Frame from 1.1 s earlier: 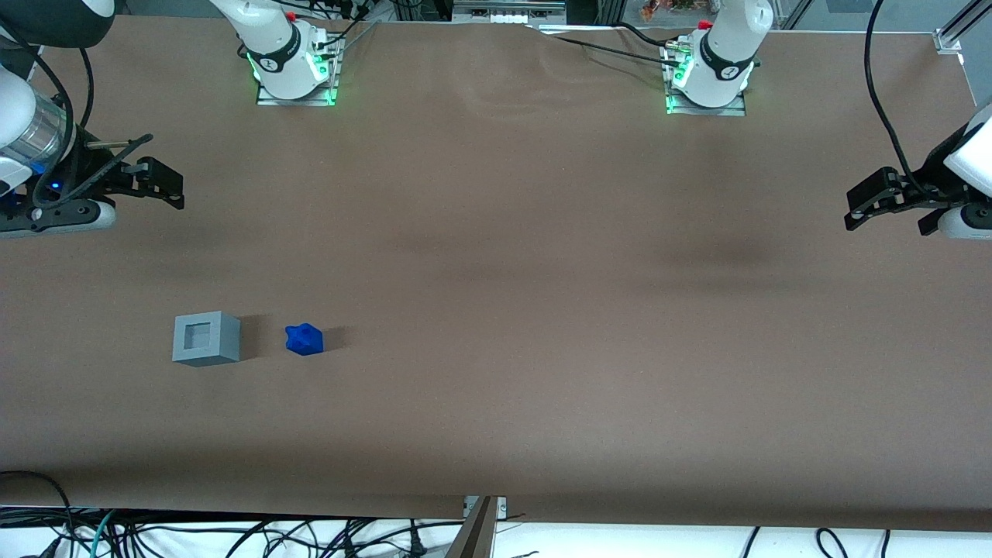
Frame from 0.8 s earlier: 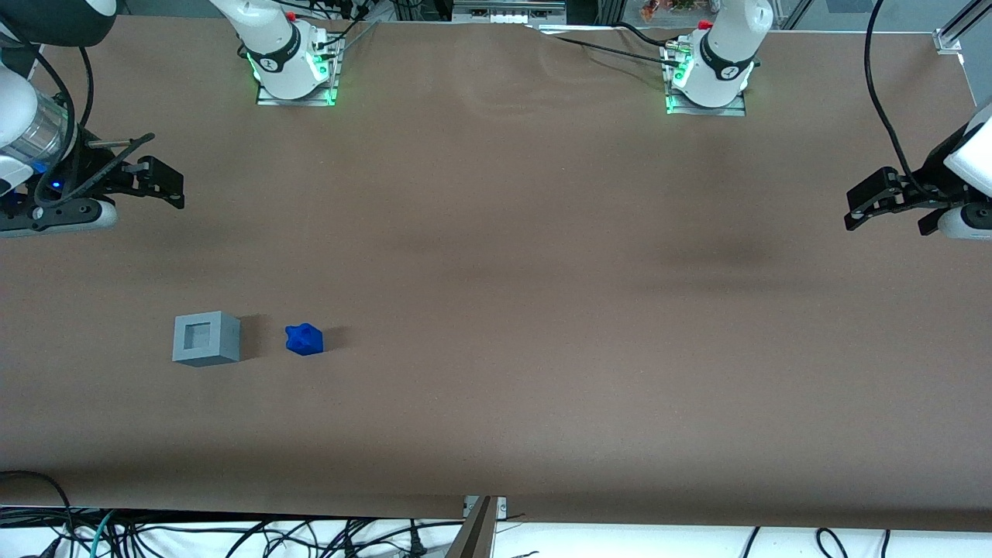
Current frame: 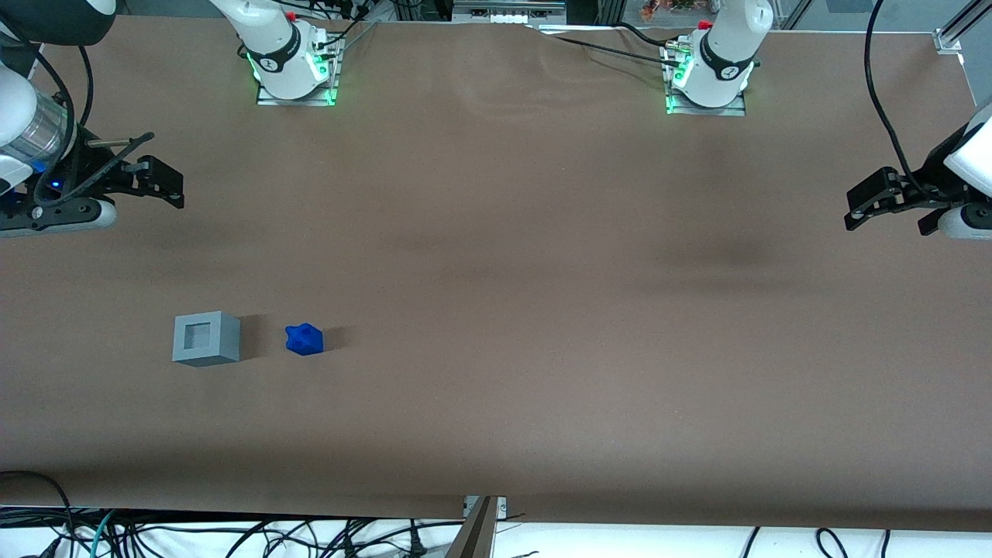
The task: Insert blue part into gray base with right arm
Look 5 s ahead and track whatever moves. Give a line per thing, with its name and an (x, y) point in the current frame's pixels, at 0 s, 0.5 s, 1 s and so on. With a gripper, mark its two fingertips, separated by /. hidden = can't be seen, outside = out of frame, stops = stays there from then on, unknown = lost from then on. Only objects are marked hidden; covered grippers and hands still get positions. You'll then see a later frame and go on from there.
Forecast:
blue part: (305, 339) (305, 339) (305, 339) (305, 339) (305, 339) (305, 339) (305, 339) (306, 340) (302, 340) (260, 334) (205, 330)
gripper: (115, 209)/(178, 203) (110, 207)/(174, 200) (107, 208)/(171, 202) (137, 238)/(195, 231) (224, 287)/(272, 284) (275, 317)/(320, 311) (278, 331)/(321, 324) (284, 338)/(325, 330) (293, 341)/(316, 336) (245, 333)/(271, 327) (162, 329)/(188, 319)

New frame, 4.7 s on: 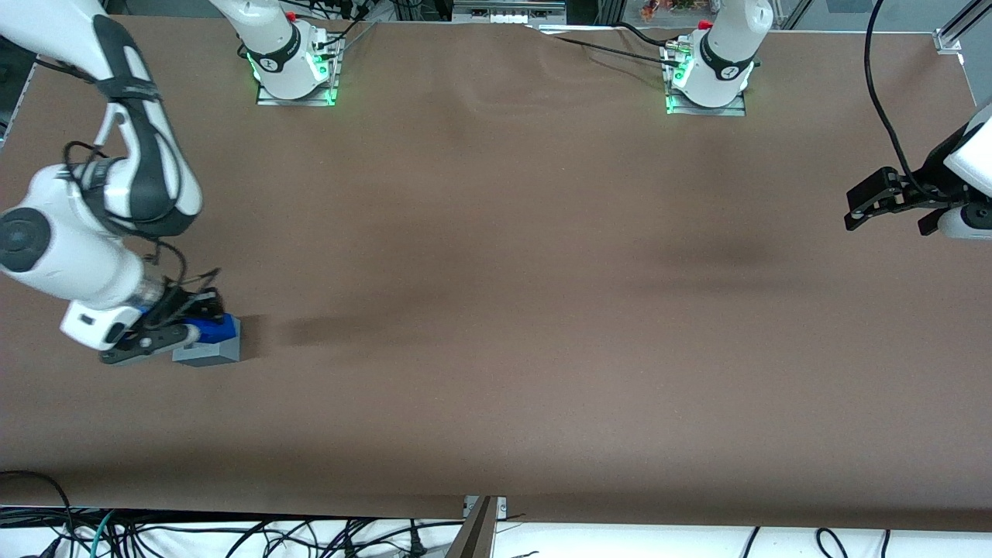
blue part: (215, 329) (196, 332) (188, 333) stops
gripper: (196, 329)/(222, 321) (166, 331)/(191, 321) (169, 336)/(193, 327) (165, 334)/(190, 328) (165, 333)/(189, 329) (165, 332)/(189, 329) (165, 333)/(190, 329) (166, 333)/(191, 330) (169, 335)/(194, 332) stops

